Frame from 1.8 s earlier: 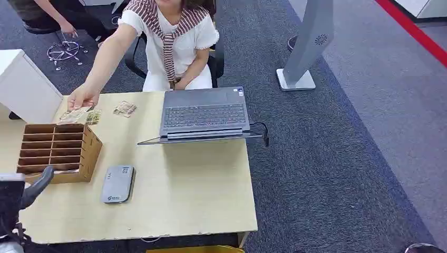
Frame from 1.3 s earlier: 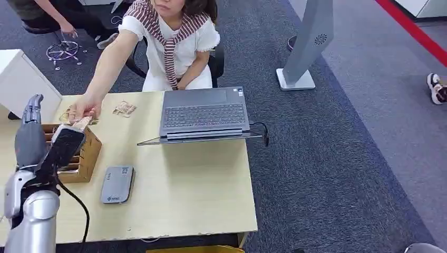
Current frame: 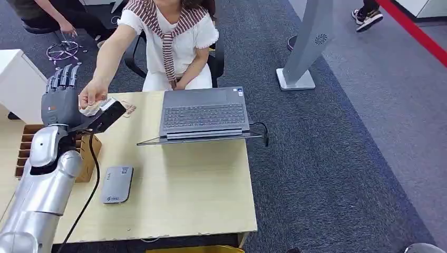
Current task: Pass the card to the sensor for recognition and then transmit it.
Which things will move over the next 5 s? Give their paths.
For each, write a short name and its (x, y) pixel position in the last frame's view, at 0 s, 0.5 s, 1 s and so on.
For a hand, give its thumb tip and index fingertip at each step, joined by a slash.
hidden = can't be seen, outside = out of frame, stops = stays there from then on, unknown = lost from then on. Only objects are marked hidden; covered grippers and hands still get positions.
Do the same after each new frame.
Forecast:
beige patterned card: (91, 108) (91, 108) (90, 102) (88, 96) (93, 108) (100, 136) (101, 160) (105, 193) (106, 186) (106, 178) (109, 175)
left robot hand: (88, 113)/(78, 66) (89, 113)/(79, 66) (90, 106)/(84, 79) (90, 98)/(88, 91) (95, 110)/(94, 104) (103, 137)/(104, 131) (106, 160)/(107, 154) (109, 191)/(111, 185) (109, 185)/(111, 178) (110, 178)/(111, 172) (112, 175)/(113, 169)
human hand on the left: (90, 105)/(82, 108) (92, 105)/(84, 109) (90, 99)/(83, 104) (108, 89)/(108, 94) (155, 86)/(157, 87) (178, 88)/(174, 91) stops

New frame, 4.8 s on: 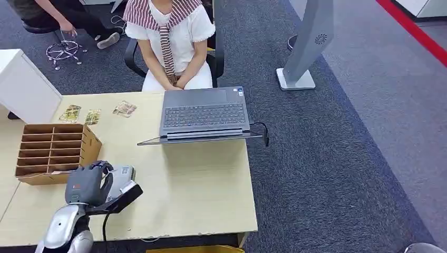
beige patterned card: (107, 174) (111, 175) (116, 177) (117, 180) (117, 175) (116, 167) (115, 160) (113, 159) (95, 116) (75, 55) (75, 55)
left robot hand: (110, 175)/(111, 168) (114, 176)/(115, 170) (117, 178)/(119, 172) (119, 182)/(120, 175) (118, 176)/(119, 169) (117, 167)/(119, 161) (117, 161)/(118, 154) (115, 159)/(116, 153) (98, 118)/(99, 109) (75, 58)/(77, 48) (75, 58)/(75, 49)
human hand on the left: (180, 89)/(175, 92) (180, 89)/(175, 92) (180, 89)/(175, 92) (180, 89)/(175, 92) (157, 90)/(155, 95) (128, 91)/(129, 98) (105, 96)/(108, 107) (106, 111)/(106, 128) (96, 93)/(96, 115) (78, 59)/(79, 84) (74, 54)/(76, 69)

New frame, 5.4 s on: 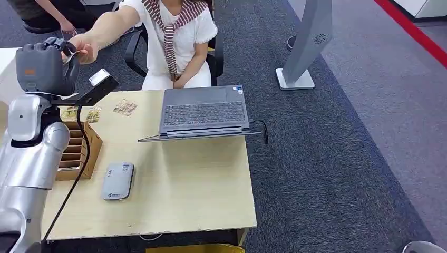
beige patterned card: (75, 55) (76, 55) (76, 55) (80, 63) (101, 84) (118, 101) (121, 103) (124, 105) stops
left robot hand: (75, 58)/(74, 49) (75, 59)/(75, 50) (75, 59)/(75, 50) (94, 91)/(77, 62) (105, 108)/(79, 70) (111, 130)/(77, 87) (100, 166)/(63, 124) (95, 172)/(56, 131) (88, 181)/(55, 143) (84, 187)/(58, 149) (86, 183)/(67, 143)
human hand on the left: (71, 50)/(74, 58) (73, 51)/(75, 59) (73, 51)/(75, 59) (75, 57)/(67, 59) (94, 78)/(86, 80) (110, 95)/(103, 98) (114, 95)/(106, 97) (121, 96)/(113, 97) (128, 87)/(124, 91) (155, 84)/(152, 89) (178, 87)/(174, 90)

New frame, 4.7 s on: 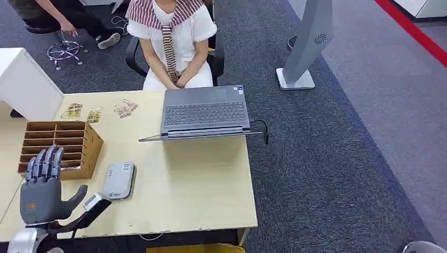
left robot hand: (85, 187)/(61, 148) (87, 181)/(71, 140) (91, 176)/(80, 135) (82, 180)/(71, 138) (74, 183)/(63, 141) (68, 183)/(55, 141) (63, 181)/(47, 141) (64, 180)/(47, 140) (69, 180)/(53, 140) stops
human hand on the left: (178, 87)/(174, 90) (178, 87)/(174, 90) (178, 87)/(174, 90) (178, 87)/(174, 90) (178, 87)/(174, 90) (178, 87)/(174, 90) (178, 87)/(174, 90) (180, 87)/(176, 89) (182, 79)/(180, 86) (183, 76)/(181, 84) (183, 75)/(181, 84)
human hand on the right: (176, 84)/(176, 89) (176, 84)/(176, 89) (176, 84)/(176, 89) (176, 84)/(176, 89) (176, 84)/(176, 89) (176, 84)/(176, 89) (176, 84)/(176, 89) (175, 82)/(175, 88) (178, 76)/(177, 84) (179, 73)/(177, 82) (178, 72)/(177, 81)

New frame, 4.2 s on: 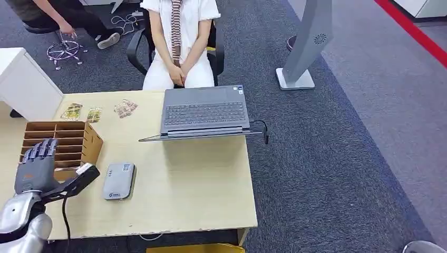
brown printed card: (66, 171) (66, 171) (66, 171) (66, 171) (66, 171) (66, 169) (67, 167) (65, 163) (60, 154) (43, 105) (61, 62)
left robot hand: (71, 180)/(55, 140) (71, 180)/(55, 140) (71, 180)/(56, 140) (71, 180)/(56, 140) (71, 180)/(55, 141) (68, 177)/(57, 147) (64, 170)/(60, 156) (59, 163)/(58, 155) (53, 155)/(53, 147) (38, 108)/(38, 101) (55, 66)/(55, 57)
human hand on the left: (183, 76)/(182, 85) (183, 75)/(181, 84) (182, 75)/(181, 84) (183, 74)/(181, 83) (185, 76)/(184, 85) (183, 77)/(183, 86) (180, 78)/(179, 86) (170, 77)/(169, 87) (131, 73)/(138, 84) (80, 74)/(78, 96) (58, 53)/(60, 64)
human hand on the right: (179, 73)/(177, 82) (178, 72)/(177, 82) (178, 71)/(176, 81) (178, 71)/(176, 81) (180, 73)/(179, 82) (179, 74)/(178, 83) (176, 75)/(174, 84) (171, 75)/(172, 84) (169, 80)/(172, 87) (172, 85)/(173, 89) (172, 85)/(174, 89)

